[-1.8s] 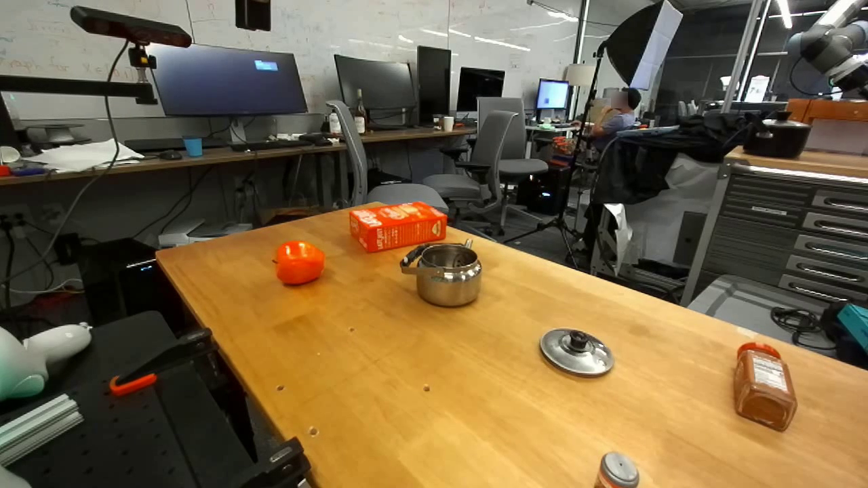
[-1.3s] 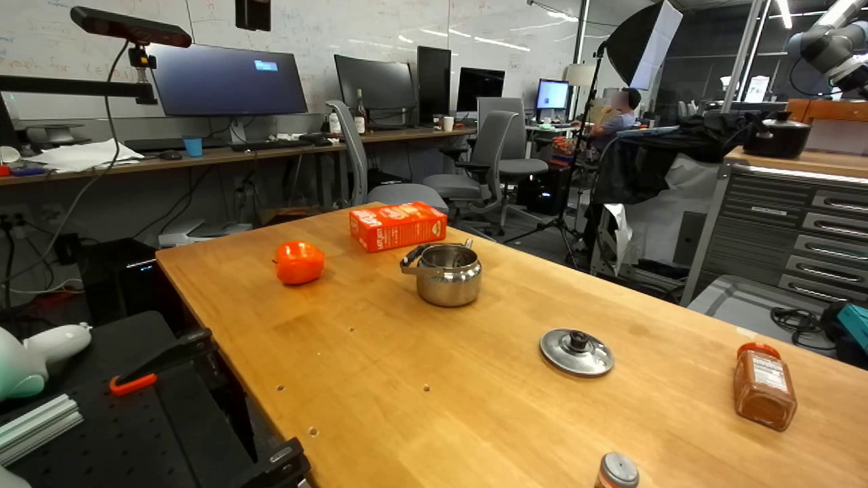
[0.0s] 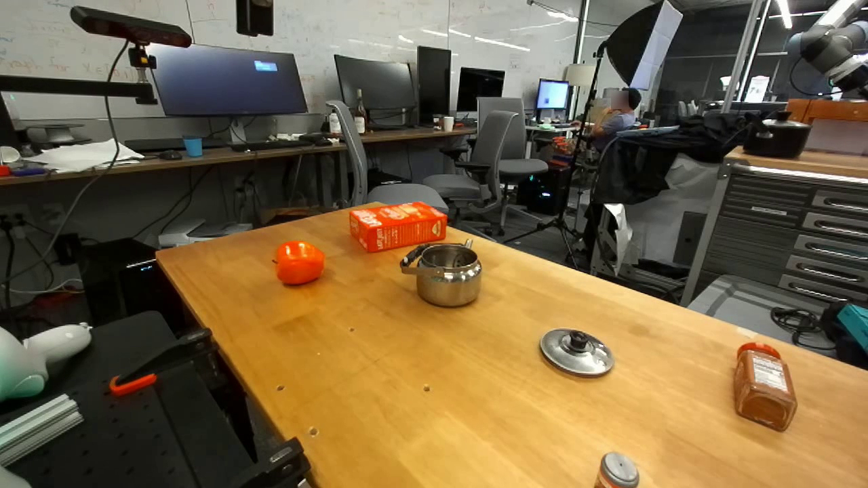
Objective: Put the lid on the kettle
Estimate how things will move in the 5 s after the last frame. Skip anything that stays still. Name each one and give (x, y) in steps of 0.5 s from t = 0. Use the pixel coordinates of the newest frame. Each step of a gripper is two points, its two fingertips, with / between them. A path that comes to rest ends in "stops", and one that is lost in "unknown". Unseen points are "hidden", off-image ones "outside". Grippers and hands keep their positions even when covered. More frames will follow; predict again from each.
gripper: (263, 32)/(249, 35) (291, 22)/(275, 30) outside/(316, 7) (392, 2)/(359, 13) (437, 25)/(401, 29) outside/(454, 3) (555, 3)/(509, 10) (563, 84)/(520, 80) (562, 137)/(525, 122) (593, 156)/(554, 138) (617, 181)/(576, 159)

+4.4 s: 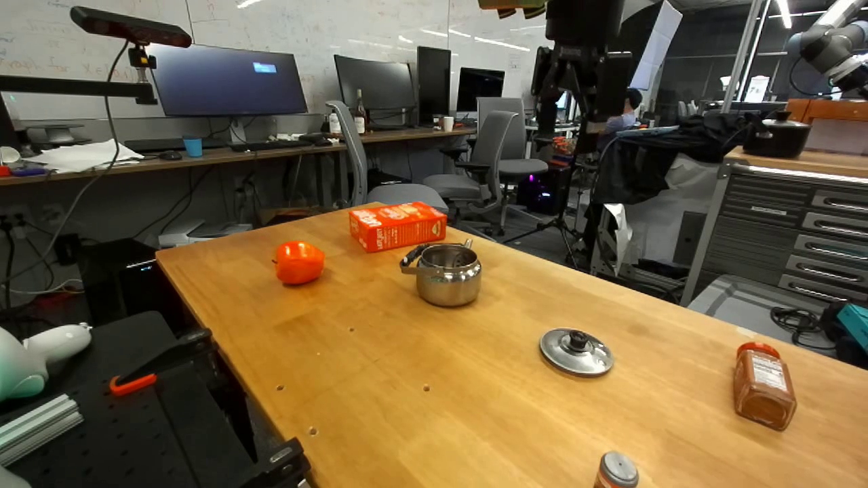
gripper: (586, 153)/(548, 135) (615, 174)/(574, 153) (616, 207)/(576, 182) (626, 235)/(585, 207) (627, 268)/(587, 236) (625, 291)/(586, 257) (621, 309)/(583, 275) (616, 322)/(579, 287) (608, 339)/(573, 302) (605, 353)/(569, 314) (607, 364)/(572, 324)

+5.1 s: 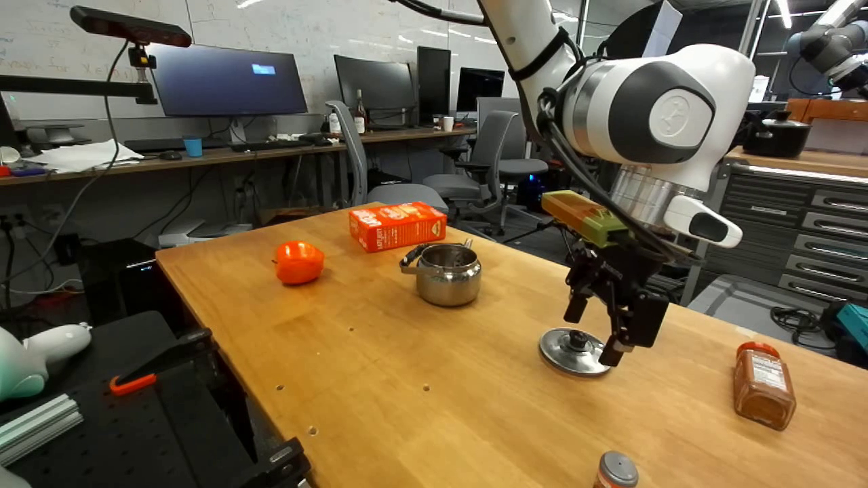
steel lid with black knob: (576, 351) (576, 351) (578, 353) (567, 334) (547, 300) (522, 267) (479, 243) (454, 243) (453, 249) (455, 255) (461, 260)
gripper: (607, 366)/(572, 326) (604, 368)/(569, 329) (590, 357)/(575, 339) (589, 349)/(578, 337) (578, 314)/(568, 304) (531, 263)/(521, 256) (484, 238)/(475, 232) (460, 239)/(451, 233) (457, 247)/(448, 241) (459, 252)/(450, 246) (471, 259)/(460, 254)

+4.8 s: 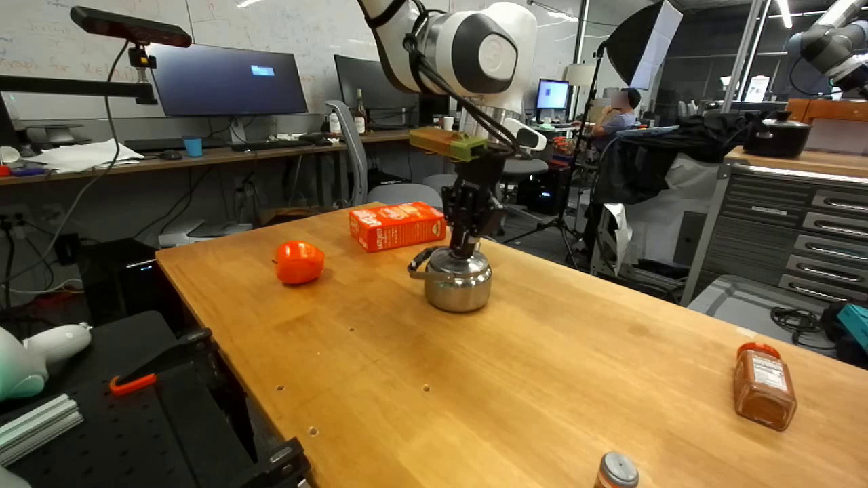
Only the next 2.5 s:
gripper: (466, 256)/(456, 251) (476, 261)/(454, 250) (459, 206)/(424, 195) (448, 152)/(408, 148) (426, 135)/(383, 135) (408, 83)/(359, 90)

